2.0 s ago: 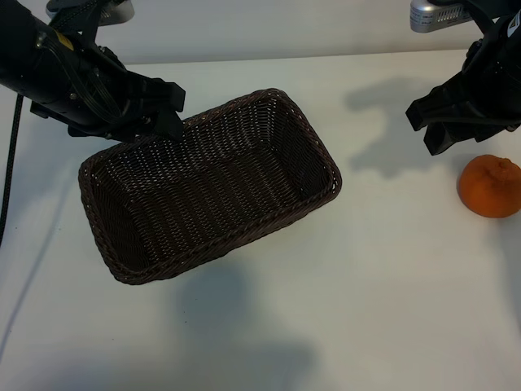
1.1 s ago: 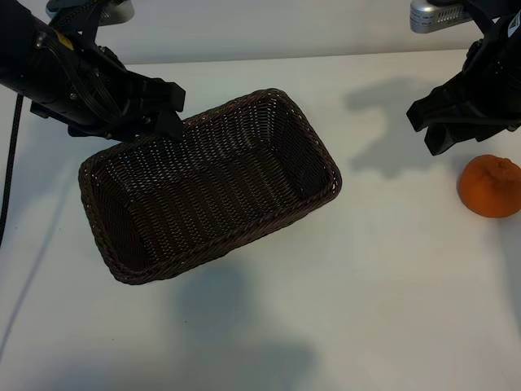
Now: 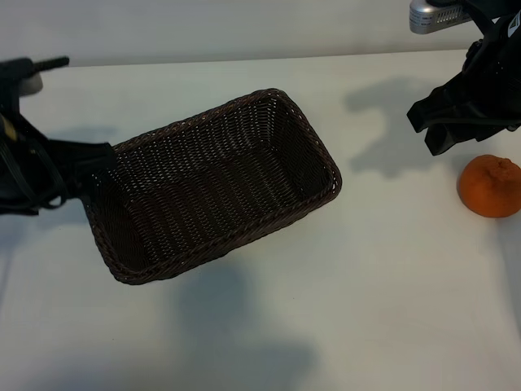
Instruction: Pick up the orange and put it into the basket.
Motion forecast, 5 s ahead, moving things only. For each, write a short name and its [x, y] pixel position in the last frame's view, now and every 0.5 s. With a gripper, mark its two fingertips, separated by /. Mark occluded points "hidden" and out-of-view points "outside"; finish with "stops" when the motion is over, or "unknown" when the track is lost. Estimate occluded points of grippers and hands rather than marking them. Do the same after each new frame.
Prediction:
dark brown wicker basket: [210, 186] [210, 186] [210, 186] [214, 185] [214, 185] [225, 181] [224, 175] [215, 165] [228, 153] [247, 140] [266, 127]
robot's left gripper: [37, 201]/[87, 191] [62, 216]/[108, 203] [87, 221]/[129, 208] [105, 228]/[145, 214] [106, 243]/[144, 231] [123, 236]/[136, 231] [121, 215]/[131, 212] [105, 193]/[115, 190] [111, 176]/[121, 172] [124, 143]/[133, 140] [156, 143]/[164, 141]

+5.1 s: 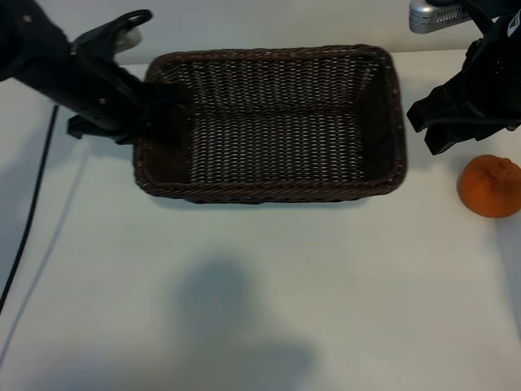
dark brown wicker basket: [270, 124] [279, 142] [280, 146] [285, 154] [287, 149] [288, 154] stops
robot's left gripper: [171, 141]/[179, 139] [187, 156]/[195, 154] [187, 157]/[195, 155] [193, 165]/[201, 163] [194, 163]/[203, 161] [175, 164]/[214, 153] [132, 127]/[175, 120] [46, 92]/[95, 92] outside outside outside

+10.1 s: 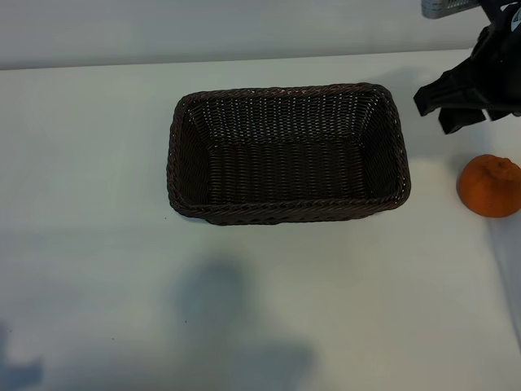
orange: [491, 187] [491, 187] [491, 187] [491, 187] [491, 187] [491, 187] [490, 188] [493, 188] [510, 156] [476, 132] [402, 128]
robot's right gripper: [447, 124]/[486, 113] [470, 134]/[511, 128] [465, 149]/[505, 144] [482, 161]/outside [476, 160]/[514, 159] [483, 158]/outside [482, 171]/[519, 170] [493, 178]/[505, 178] [513, 158]/[518, 158] outside [406, 87]/[411, 85]

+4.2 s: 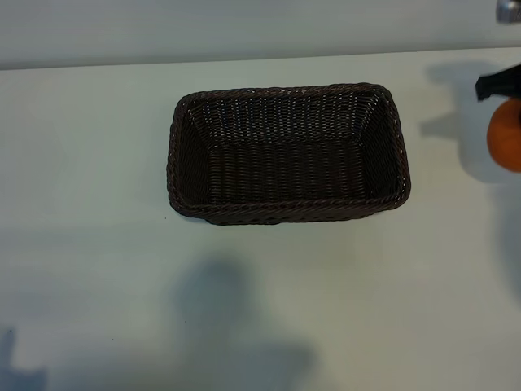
orange: [519, 134] [446, 130] [372, 126] [339, 144] [332, 170] [316, 174] [301, 178] [295, 180] stops
robot's right gripper: outside [490, 84]/[496, 84] [367, 94]/[372, 92] [335, 136]/[339, 134] [330, 156]/[335, 154] [311, 166]/[316, 163] [292, 167]/[298, 164] [274, 170]/[307, 154] [285, 107]/[322, 90] [415, 59]/[456, 52] [519, 41]/outside

